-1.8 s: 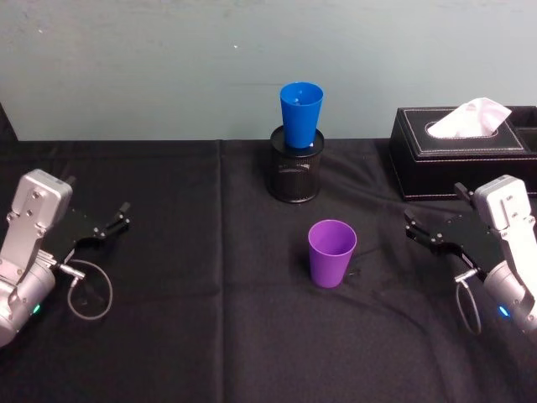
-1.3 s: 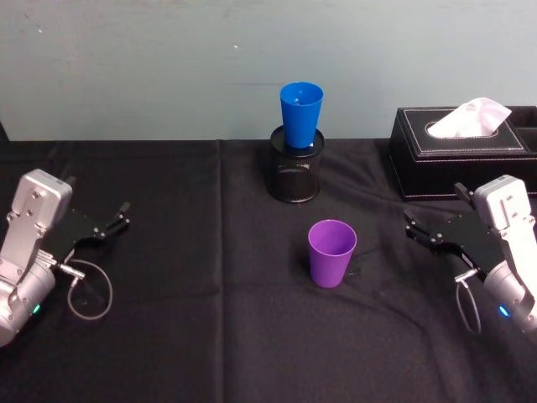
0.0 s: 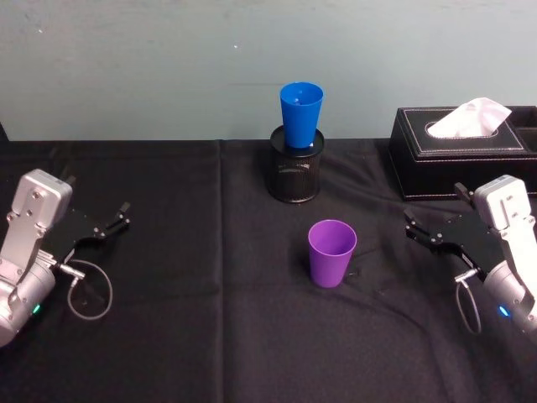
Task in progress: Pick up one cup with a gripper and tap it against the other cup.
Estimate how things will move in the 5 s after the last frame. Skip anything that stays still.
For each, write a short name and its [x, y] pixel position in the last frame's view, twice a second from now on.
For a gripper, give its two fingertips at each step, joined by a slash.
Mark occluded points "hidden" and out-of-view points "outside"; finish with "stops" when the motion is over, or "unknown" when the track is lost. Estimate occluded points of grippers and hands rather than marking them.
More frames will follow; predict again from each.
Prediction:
purple plastic cup: [331, 253] [331, 253] [331, 253] [331, 253] [331, 253] [331, 253] [331, 253] [331, 253] [331, 245] [331, 226] [331, 207]
robot's right gripper: [409, 214]/[457, 188] [409, 214]/[457, 188] [409, 214]/[457, 188] [409, 214]/[457, 188] [410, 214]/[458, 188] [399, 258]/[441, 227] [357, 274]/[394, 242] [325, 271]/[361, 239] [308, 261]/[344, 231] [310, 252]/[337, 230] [309, 213]/[338, 189]

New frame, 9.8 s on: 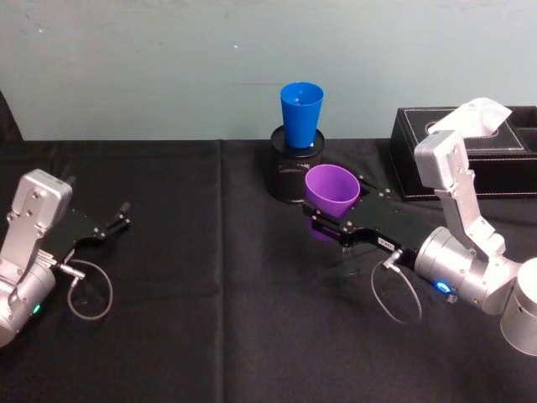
purple plastic cup: [331, 200] [331, 200] [331, 200] [321, 184] [311, 163] [309, 147] [308, 141] stops
robot's right gripper: [307, 205]/[336, 180] [307, 205]/[336, 180] [307, 205]/[336, 180] [301, 191]/[329, 167] [289, 165]/[317, 145] [289, 147]/[317, 130] [287, 140]/[317, 124] stops

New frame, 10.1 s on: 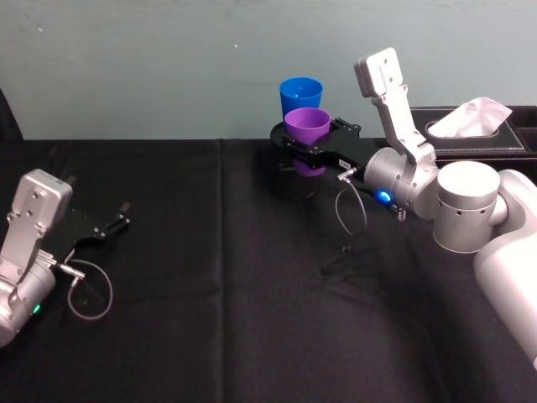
purple plastic cup: [308, 140] [308, 140] [308, 140] [308, 140] [308, 146] [308, 176] [314, 199] [320, 221] [325, 236] [327, 238] [328, 239]
robot's right gripper: [287, 139]/[317, 123] [287, 139]/[317, 123] [287, 139]/[317, 123] [287, 139]/[317, 123] [288, 136]/[318, 120] [286, 180]/[315, 161] [305, 215]/[336, 197] [304, 227]/[335, 210] [298, 233]/[339, 210] [307, 201]/[353, 176] [386, 192]/[440, 175]

